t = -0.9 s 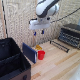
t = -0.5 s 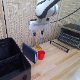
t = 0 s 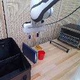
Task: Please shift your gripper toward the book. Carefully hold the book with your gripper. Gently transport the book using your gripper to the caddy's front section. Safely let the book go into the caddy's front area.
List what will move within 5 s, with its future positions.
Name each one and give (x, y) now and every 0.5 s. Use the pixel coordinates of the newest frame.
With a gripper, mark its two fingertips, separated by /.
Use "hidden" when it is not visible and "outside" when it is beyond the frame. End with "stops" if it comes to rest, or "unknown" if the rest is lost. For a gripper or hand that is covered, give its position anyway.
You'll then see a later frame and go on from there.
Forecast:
dark blue book: (30, 53) (30, 53) (30, 53) (30, 53) (29, 53) (29, 52) (30, 48) (32, 41) (34, 35) (36, 30) (36, 29)
gripper: (38, 36)/(31, 37) (34, 40)/(27, 41) (32, 44)/(26, 46) (31, 48)/(25, 50) (29, 50)/(27, 51) (29, 50)/(27, 51) (29, 46)/(28, 46) (31, 38)/(29, 38) (34, 31)/(32, 31) (37, 26)/(35, 26) (38, 24)/(35, 24)

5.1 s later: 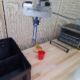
dark blue book: (35, 28) (33, 29) (32, 28) (31, 27) (28, 33) (26, 38) (23, 44) (19, 50) (14, 53) (9, 56) (9, 58)
gripper: (38, 24)/(35, 24) (37, 24)/(34, 24) (36, 23)/(33, 23) (35, 23)/(33, 23) (32, 29)/(30, 28) (31, 33)/(29, 32) (29, 38)/(27, 37) (26, 44)/(24, 44) (21, 45)/(19, 44) (17, 48)/(15, 47) (15, 53)/(13, 52)

